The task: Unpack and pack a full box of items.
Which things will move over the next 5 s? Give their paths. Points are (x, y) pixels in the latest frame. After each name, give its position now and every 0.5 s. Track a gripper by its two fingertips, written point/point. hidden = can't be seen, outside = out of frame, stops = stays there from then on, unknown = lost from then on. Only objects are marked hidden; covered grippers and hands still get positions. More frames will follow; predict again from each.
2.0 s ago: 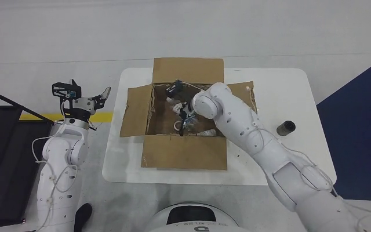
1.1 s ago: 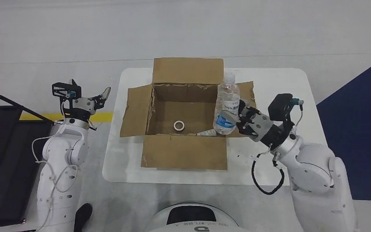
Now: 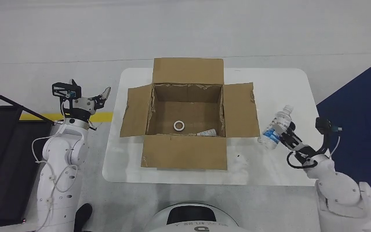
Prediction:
clear water bottle: (276, 128) (272, 124) hidden hidden hidden hidden (268, 124) stops
robot's right gripper: (275, 125)/(279, 128) (272, 120)/(276, 124) (268, 113)/(282, 126) (256, 98)/(278, 101) (194, 110)/(215, 99) (175, 121)/(200, 104) (177, 120)/(190, 112) (176, 125)/(187, 117) (181, 123)/(185, 119) (176, 110)/(177, 110) (194, 104)/(194, 104)

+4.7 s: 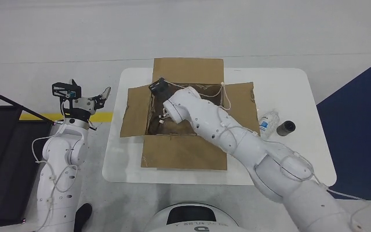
white tape roll: hidden hidden (266, 121) (272, 130) (278, 139) hidden hidden hidden hidden (278, 141) (278, 141)
robot's right gripper: (173, 107)/(173, 107) (218, 101)/(218, 101) (275, 128)/(275, 128) (280, 148)/(280, 148) (279, 138)/(286, 149) (249, 112)/(264, 113) (181, 116)/(194, 104) (178, 122)/(189, 111) (183, 136)/(192, 123) (181, 138)/(199, 116) (181, 124)/(197, 110)

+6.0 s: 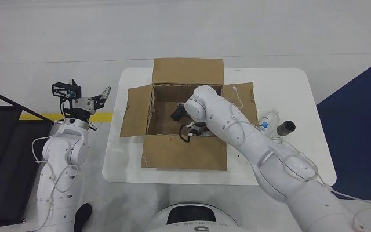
small white spray bottle: (205, 134) (202, 132) (202, 131) (205, 131) (205, 132) (202, 127) (207, 113) (264, 108) (279, 120) (320, 127) (320, 131)
robot's right gripper: (191, 143)/(207, 122) (195, 125)/(195, 124) (195, 124)/(196, 123) (191, 129)/(206, 117) (196, 133)/(214, 121) (200, 125)/(204, 122) (194, 108)/(200, 105) (264, 103)/(268, 104) (285, 118)/(288, 120) (318, 120)/(321, 123) (323, 127)/(328, 131)

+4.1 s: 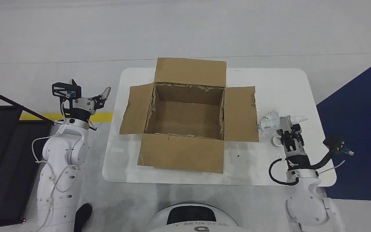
small white spray bottle: (282, 122) (329, 128) (318, 132) (313, 134) (308, 137) (305, 138) (305, 139) (305, 139) (305, 139) (305, 138) (298, 135)
robot's right gripper: (285, 118)/(288, 120) (333, 124)/(336, 128) (320, 128)/(326, 131) (310, 132)/(316, 135) (302, 132)/(317, 139) (307, 128)/(342, 146) (307, 133)/(341, 145) (307, 133)/(341, 145) (293, 128)/(324, 143) (296, 125)/(323, 140) (307, 127)/(312, 130)

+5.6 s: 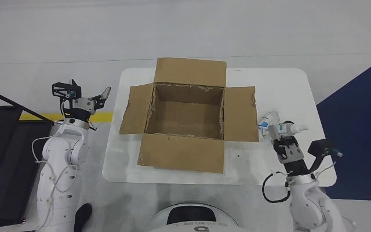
small white spray bottle: (284, 130) (238, 124) (204, 118) (198, 120) (195, 122) stops
robot's right gripper: (273, 124)/(278, 123) (223, 119)/(229, 117) (196, 120)/(201, 118) (187, 122)/(205, 117) (206, 131)/(238, 116) (300, 128)/(322, 135) (293, 122)/(306, 130) (290, 122)/(302, 130) (289, 124)/(299, 129) (296, 127)/(296, 127) (302, 129)/(302, 129)

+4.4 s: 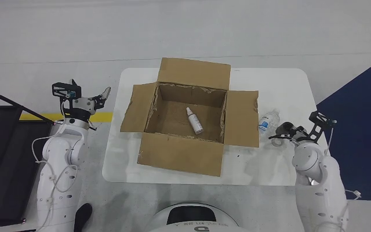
dark cylindrical can: (285, 129) (286, 131) (287, 132) (287, 131) (287, 131) (289, 128) (292, 121) (291, 120) (267, 120) (216, 115) (206, 108)
robot's right gripper: (295, 127)/(295, 127) (301, 130)/(301, 130) (296, 121)/(318, 135) (290, 123)/(316, 140) (293, 126)/(305, 134) (293, 127)/(301, 132) (301, 122)/(302, 123) (297, 122)/(297, 122) (276, 113)/(276, 113) (218, 111)/(218, 111) (204, 103)/(204, 103)

